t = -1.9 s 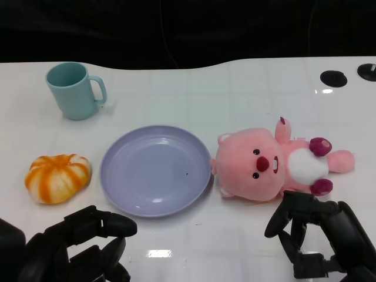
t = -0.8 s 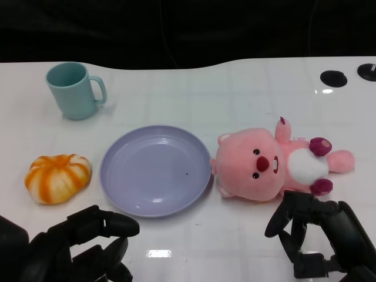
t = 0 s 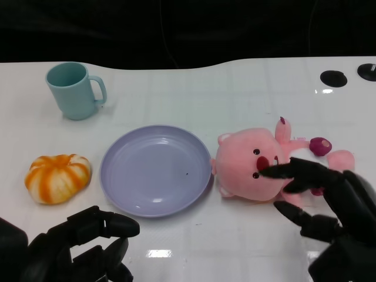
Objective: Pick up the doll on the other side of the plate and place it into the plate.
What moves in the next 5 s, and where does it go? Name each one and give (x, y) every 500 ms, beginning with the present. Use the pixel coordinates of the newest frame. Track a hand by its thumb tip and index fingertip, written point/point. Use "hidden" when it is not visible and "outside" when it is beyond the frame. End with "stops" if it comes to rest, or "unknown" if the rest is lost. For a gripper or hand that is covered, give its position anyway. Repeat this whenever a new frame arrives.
pink plush doll: (276, 164) (276, 164) (276, 164) (276, 164) (275, 162) (273, 157) (272, 153) (270, 152) (269, 152) (269, 152) (276, 142)
hand on the left: (125, 240)/(137, 230) (126, 240)/(138, 231) (126, 241)/(138, 231) (126, 243)/(139, 234) (127, 244)/(139, 235) (127, 245)/(139, 235) (126, 249)/(138, 239) (128, 251)/(140, 241) (128, 250)/(140, 240) (125, 251)/(137, 241) (125, 254)/(137, 244)
hand on the right: (276, 204)/(261, 172) (290, 205)/(285, 132) (283, 198)/(286, 126) (284, 191)/(287, 132) (284, 185)/(282, 136) (283, 176)/(278, 137) (281, 169)/(276, 134) (281, 168)/(273, 132) (280, 169)/(272, 133) (279, 168)/(273, 133) (285, 157)/(283, 122)

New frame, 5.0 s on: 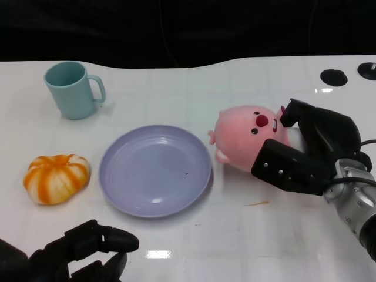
pink plush doll: (276, 142) (274, 114) (217, 101) (146, 128) (152, 144) (157, 160) (159, 167) stops
hand on the left: (125, 254)/(137, 244) (127, 253)/(139, 244) (132, 254)/(145, 246) (139, 259)/(152, 250) (138, 258)/(152, 249) (138, 258)/(152, 249) (138, 256)/(152, 247) (139, 254)/(153, 245) (138, 253)/(153, 244) stops
hand on the right: (285, 157)/(283, 122) (284, 127)/(283, 95) (230, 112)/(225, 74) (162, 134)/(155, 99) (162, 146)/(150, 103) (162, 158)/(144, 107) (176, 166)/(157, 97) (205, 163)/(191, 100) (236, 168)/(224, 144) (265, 192)/(251, 182) (287, 212)/(273, 213)

